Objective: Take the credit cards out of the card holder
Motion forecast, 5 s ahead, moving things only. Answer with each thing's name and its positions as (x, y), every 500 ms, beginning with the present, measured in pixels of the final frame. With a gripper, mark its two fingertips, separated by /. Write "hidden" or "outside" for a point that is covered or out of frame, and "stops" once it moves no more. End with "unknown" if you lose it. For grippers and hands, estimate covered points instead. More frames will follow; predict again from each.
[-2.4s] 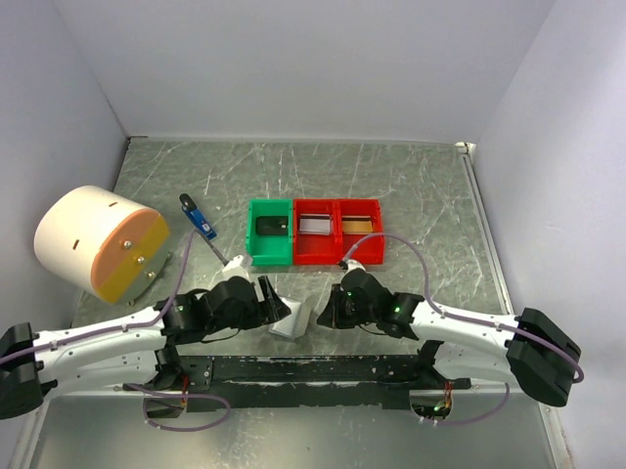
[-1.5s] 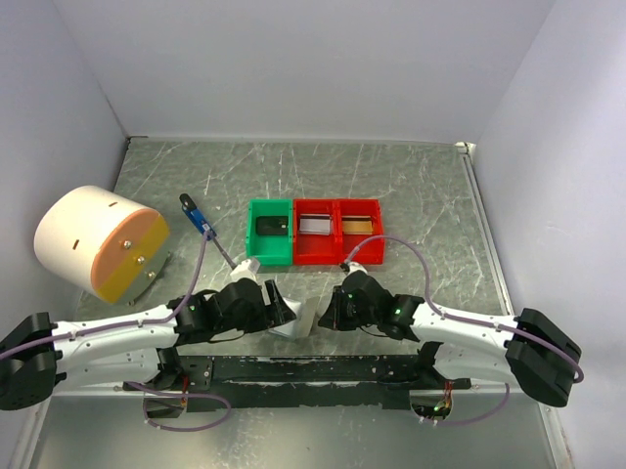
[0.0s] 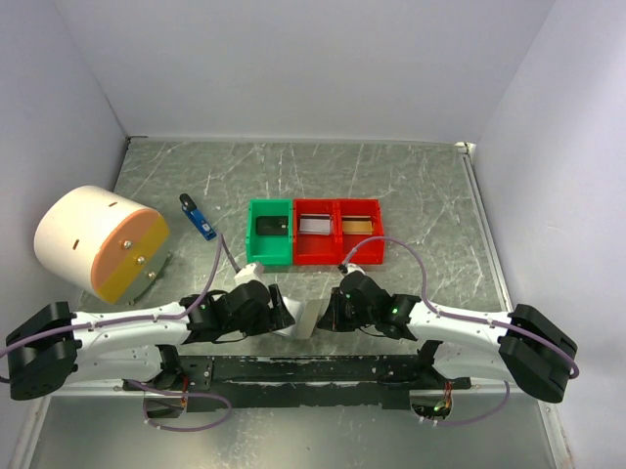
grey card holder: (298, 319) (298, 319) (301, 319) (303, 320) (301, 322) (300, 325) (301, 327) stops
robot's left gripper: (270, 326)/(294, 320) (270, 324)/(294, 318) (269, 326)/(294, 320) (288, 322)/(308, 318) (302, 329)/(318, 327) (307, 332)/(325, 332) (311, 335)/(329, 337) (322, 336)/(330, 337) (320, 342)/(328, 344) (291, 328)/(310, 330) (273, 336)/(288, 336)
robot's right gripper: (320, 325)/(321, 325) (319, 324)/(320, 324) (319, 325)/(320, 325) (317, 326)/(319, 326) (318, 323)/(324, 323) (320, 299)/(336, 299) (322, 311)/(332, 310) (327, 318)/(336, 318) (322, 319)/(336, 318) stops

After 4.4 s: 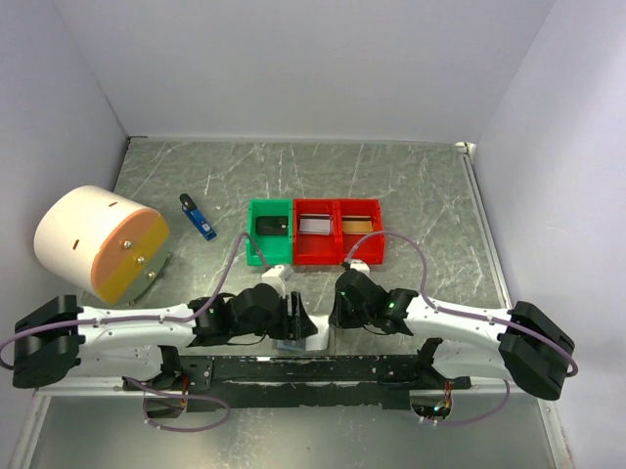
robot's left gripper: (300, 328)/(317, 330) (272, 336)/(287, 336) (275, 334)/(290, 334) (276, 333)/(290, 333) (261, 330)/(275, 327) (251, 331)/(265, 327) (250, 332)/(265, 329) (250, 333)/(265, 329) (254, 331)/(269, 327) stops
robot's right gripper: (330, 320)/(334, 320) (327, 319)/(331, 319) (320, 289)/(336, 287) (291, 316)/(299, 314) (288, 333)/(305, 328) (280, 332)/(302, 327) (279, 330)/(302, 326) (281, 330)/(302, 326) (280, 329)/(299, 326) (281, 328)/(299, 326) (275, 325)/(299, 321)

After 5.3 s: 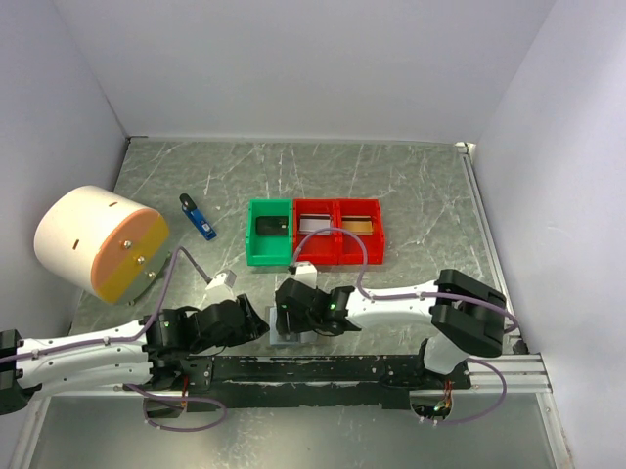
robot's left gripper: (255, 330)/(269, 326) (258, 331)/(273, 328) (255, 330)/(269, 325) (259, 330)/(274, 326) (274, 333)/(288, 332) (286, 336)/(293, 336) (287, 331)/(287, 331) (288, 324)/(288, 324) (301, 332)/(314, 336) (310, 337)/(331, 346) (290, 328)/(311, 334)
robot's right gripper: (278, 325)/(298, 322) (277, 324)/(298, 321) (274, 325)/(298, 320) (278, 323)/(297, 321) (277, 322)/(295, 322) (278, 322)/(295, 322) (279, 317)/(301, 316) (295, 277)/(317, 281) (335, 293)/(358, 301) (333, 296)/(353, 301) (309, 298)/(314, 298)

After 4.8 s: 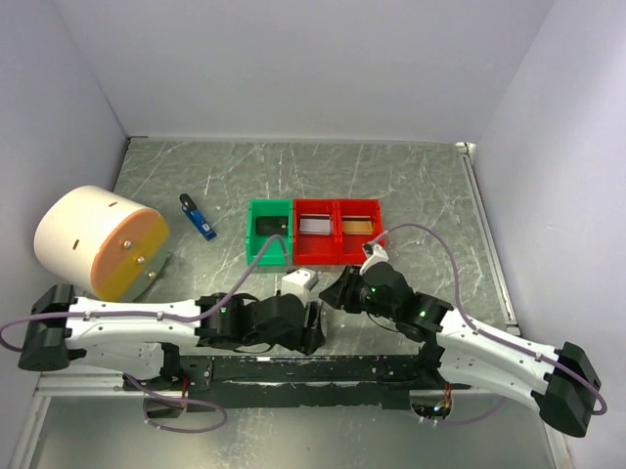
robot's left gripper: (305, 331)/(325, 340) (277, 324)/(299, 328) (295, 310)/(316, 311) (303, 318)/(319, 319) (303, 322)/(316, 321) (298, 320)/(315, 320) (299, 320)/(315, 319) (302, 322)/(315, 320) (302, 326)/(306, 324) stops
robot's right gripper: (321, 294)/(329, 295) (311, 306)/(315, 306) (326, 311)/(331, 312) (328, 311)/(333, 312) (316, 304)/(320, 304) (321, 316)/(324, 316) stops

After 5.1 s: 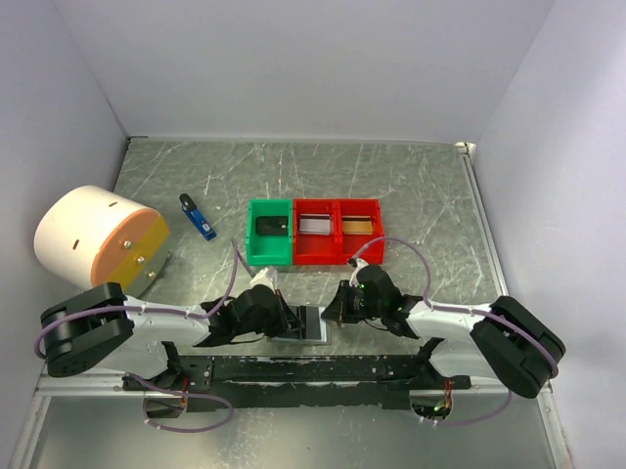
black credit card: (309, 323) (307, 322) (308, 322) (307, 321) (306, 321) (305, 320) (303, 319) (301, 318) (293, 311) (294, 308) (296, 306)
robot's left gripper: (304, 325)/(304, 325) (302, 324)/(302, 324) (303, 324)/(303, 324) (306, 324)/(309, 323) (305, 321)/(310, 319) (306, 321)/(306, 321) (308, 322)/(310, 321) (305, 319)/(305, 319) (298, 315)/(298, 315) (288, 307)/(288, 307) (300, 308)/(300, 308)
robot's right gripper: (323, 315)/(324, 315) (323, 317)/(325, 317) (317, 321)/(319, 321) (315, 321)/(317, 321) (316, 321)/(318, 321) (316, 321)/(318, 321) (316, 321)/(318, 321) (314, 321)/(316, 320) (317, 317)/(320, 317) (311, 302)/(320, 300) (300, 306)/(303, 304)

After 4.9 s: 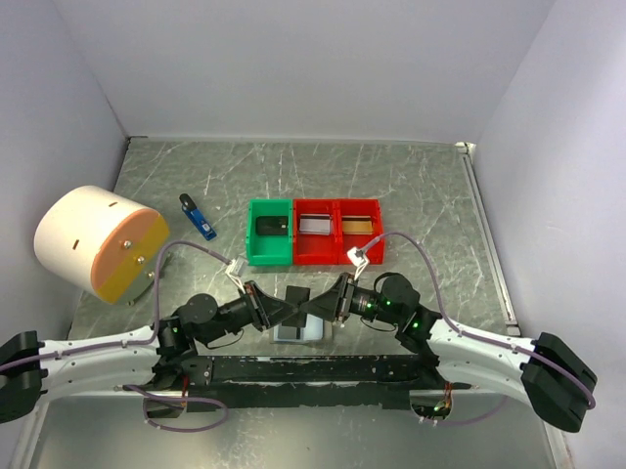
robot's left gripper: (299, 307)/(299, 307) (301, 308)/(301, 308) (299, 311)/(300, 311) (302, 314)/(302, 314) (287, 308)/(301, 311) (207, 240)/(238, 232) (176, 248)/(209, 241) (165, 248)/(199, 239) stops
robot's right gripper: (301, 306)/(304, 305) (302, 302)/(302, 302) (303, 304)/(304, 304) (300, 308)/(301, 307) (304, 298)/(305, 298) (312, 256)/(313, 256) (276, 234)/(277, 233) (266, 223)/(267, 222) (272, 215)/(272, 214) (271, 218)/(276, 210) (268, 222)/(277, 209)

